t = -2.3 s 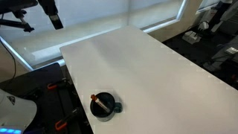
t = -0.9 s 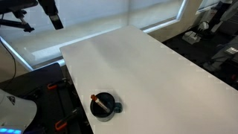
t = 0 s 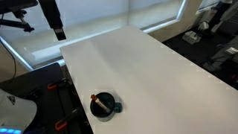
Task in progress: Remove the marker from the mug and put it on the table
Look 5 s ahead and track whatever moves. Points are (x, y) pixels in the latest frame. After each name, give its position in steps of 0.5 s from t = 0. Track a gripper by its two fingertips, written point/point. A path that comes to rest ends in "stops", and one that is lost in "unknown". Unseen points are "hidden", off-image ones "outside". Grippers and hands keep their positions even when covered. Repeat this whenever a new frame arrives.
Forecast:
gripper: (63, 39)/(59, 27) (63, 41)/(59, 30) (62, 52)/(59, 38) (62, 53)/(59, 39) (63, 60)/(61, 44) (63, 68)/(63, 50) (64, 70)/(64, 51) (72, 75)/(73, 56) (75, 81)/(75, 62) (74, 84)/(75, 65) (71, 94)/(73, 74)

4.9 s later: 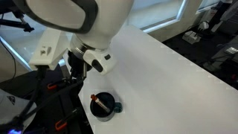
gripper: (71, 93)/(73, 73) (71, 96)/(73, 76) (75, 100)/(78, 80) (75, 101)/(78, 80) (75, 101)/(78, 80) (80, 104)/(83, 83) (82, 105)/(84, 85) (84, 106)/(86, 86) (89, 109)/(91, 88) stops

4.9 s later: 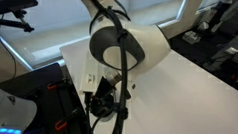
white marker with red-brown cap: (100, 103) (100, 103) (100, 103) (100, 103) (100, 103) (100, 104) (100, 104) (99, 105) (98, 105) (96, 107) (94, 109)
gripper: (88, 109)/(90, 89) (86, 111)/(89, 91) (86, 110)/(87, 94) (85, 109)/(87, 96) (86, 111)/(87, 94) (86, 112)/(89, 92) (88, 113)/(90, 93) (88, 108)/(89, 99) (88, 106)/(88, 102) (88, 107)/(89, 103) (80, 109)/(81, 104)

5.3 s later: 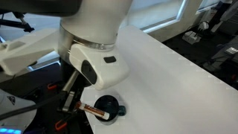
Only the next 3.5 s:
white marker with red-brown cap: (93, 110) (96, 97) (100, 82) (98, 70) (99, 75) (99, 82) (98, 88) (92, 94)
gripper: (71, 110)/(73, 104) (71, 106)/(73, 101) (85, 86)/(84, 82) (89, 73)/(88, 70) (90, 78)/(88, 75) (90, 87)/(88, 84) (88, 92)/(87, 89) (89, 96)/(86, 88)

